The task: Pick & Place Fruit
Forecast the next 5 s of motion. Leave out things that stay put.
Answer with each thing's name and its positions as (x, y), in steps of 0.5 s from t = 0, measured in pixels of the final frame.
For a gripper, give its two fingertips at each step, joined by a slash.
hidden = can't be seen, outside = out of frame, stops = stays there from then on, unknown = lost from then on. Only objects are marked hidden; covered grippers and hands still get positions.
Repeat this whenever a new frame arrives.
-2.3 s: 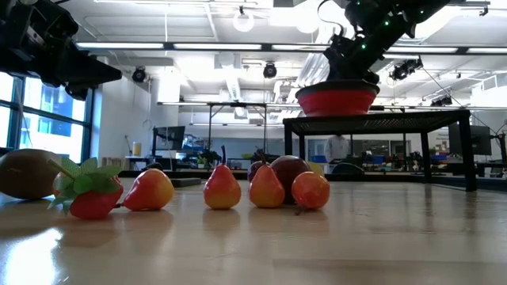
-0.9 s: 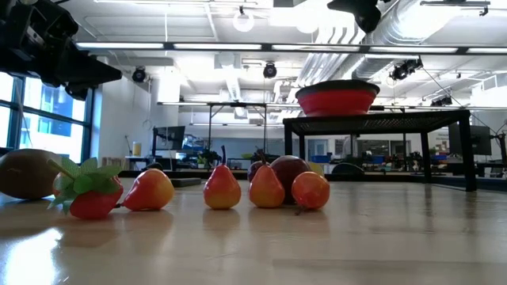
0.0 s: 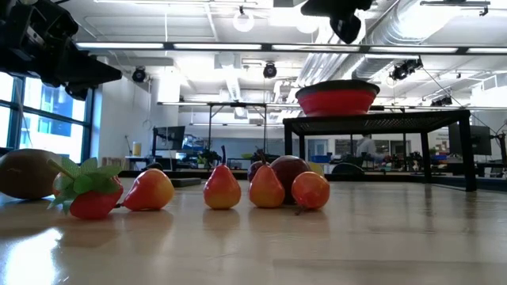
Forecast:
robot's right gripper: (301, 11)/(301, 12) (307, 12)/(307, 12) outside (306, 5)/(306, 6) outside outside outside (310, 89)/(310, 89) (306, 124)/(307, 124) (292, 147)/(324, 151) (287, 161)/(328, 164)

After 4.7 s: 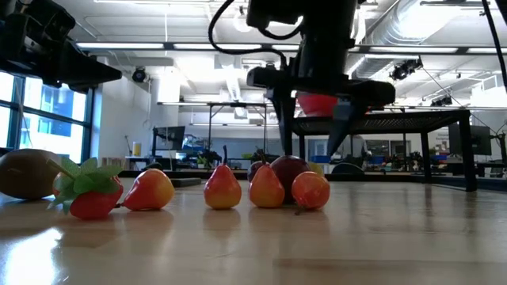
yellow lemon: (311, 175) (311, 175) (310, 175) (306, 175) (306, 175) (306, 175) (306, 176) (307, 176) (307, 176) (307, 173) (301, 144)
robot's right gripper: (288, 153)/(329, 157) (286, 165)/(326, 167) (287, 185)/(326, 184) (287, 187)/(326, 186) (292, 187)/(322, 186) (293, 187)/(321, 186) (293, 187)/(320, 186) (292, 187)/(320, 186) (292, 187)/(320, 186) (293, 186)/(321, 185) (283, 162)/(310, 164)

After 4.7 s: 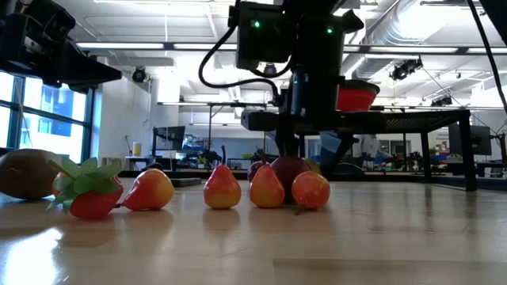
yellow lemon: (307, 171) (298, 126) (296, 74) (307, 46) (317, 51) hidden hidden hidden hidden hidden hidden
robot's right gripper: (292, 183)/(319, 183) (280, 139)/(305, 143) (281, 71)/(302, 81) (295, 41)/(312, 51) (312, 64)/(326, 68) (310, 88)/(324, 91) (311, 106)/(326, 107) (308, 107)/(325, 108) (311, 84)/(326, 87) (312, 72)/(321, 76) (299, 55)/(305, 59)

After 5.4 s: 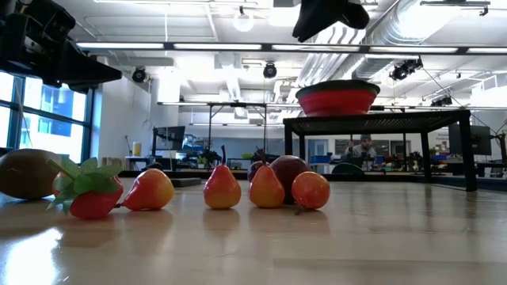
robot's right gripper: (295, 38)/(299, 42) (274, 62)/(279, 65) (264, 82)/(270, 88) (265, 82)/(274, 90) (262, 77)/(283, 97) (268, 82)/(294, 103) (257, 73)/(276, 96) (235, 61)/(253, 82) (232, 57)/(255, 82) (230, 61)/(254, 82) (229, 62)/(254, 83)

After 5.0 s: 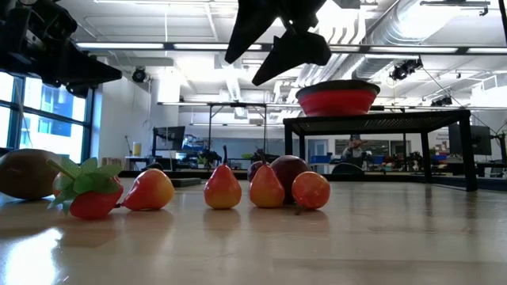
dark red plum: (289, 179) (289, 179) (289, 179) (285, 178) (280, 177) (257, 177) (275, 177) (270, 177) (272, 177) (276, 178) (278, 179)
robot's right gripper: (229, 62)/(254, 83) (236, 60)/(264, 87) (254, 97)/(281, 116) (264, 123)/(288, 136) (277, 160)/(302, 167) (262, 152)/(290, 164) (255, 149)/(283, 163) (252, 147)/(284, 164) (246, 147)/(278, 164) (246, 173)/(277, 185) (254, 180)/(284, 191)

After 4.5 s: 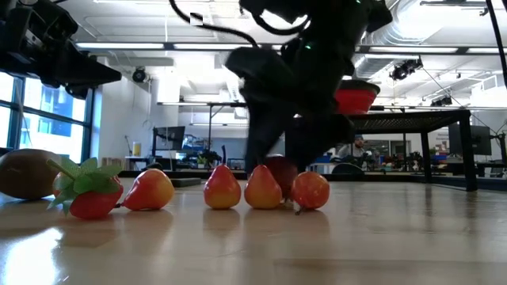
dark red plum: (276, 178) (278, 179) (281, 180) (282, 180) (283, 180) (283, 174) (272, 110) (275, 58) (277, 60) (286, 70) (310, 71)
robot's right gripper: (246, 173)/(277, 185) (254, 180)/(284, 191) (260, 183)/(289, 193) (264, 184)/(286, 191) (265, 185)/(285, 191) (264, 182)/(284, 189) (253, 110)/(273, 125) (262, 45)/(277, 63) (264, 60)/(276, 71) (274, 64)/(286, 73) (303, 64)/(315, 70)

